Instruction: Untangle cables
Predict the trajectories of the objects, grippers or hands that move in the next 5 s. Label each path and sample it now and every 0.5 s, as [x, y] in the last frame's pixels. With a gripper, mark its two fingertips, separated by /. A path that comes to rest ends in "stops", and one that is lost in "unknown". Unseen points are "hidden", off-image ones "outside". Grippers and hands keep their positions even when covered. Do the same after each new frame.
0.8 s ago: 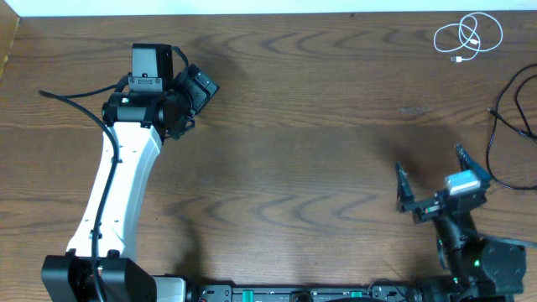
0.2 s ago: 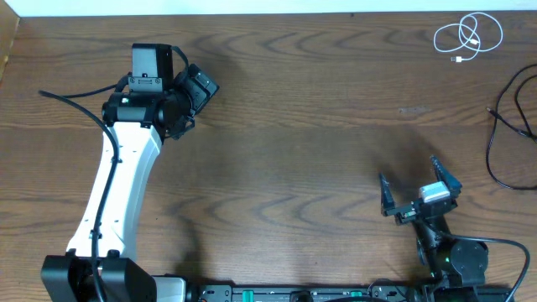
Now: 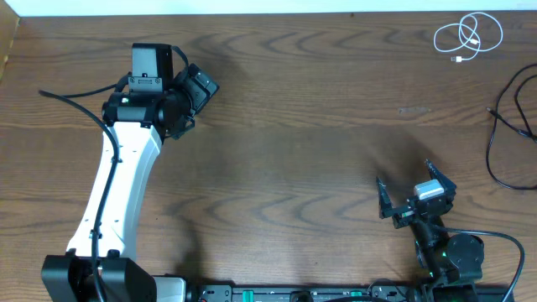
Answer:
robot's left gripper: [188, 111]/[214, 81] [188, 111]/[214, 82] [188, 111]/[214, 82] [175, 111]/[204, 81] [150, 124]/[188, 108] [137, 156]/[183, 151] [136, 173]/[180, 166] stops

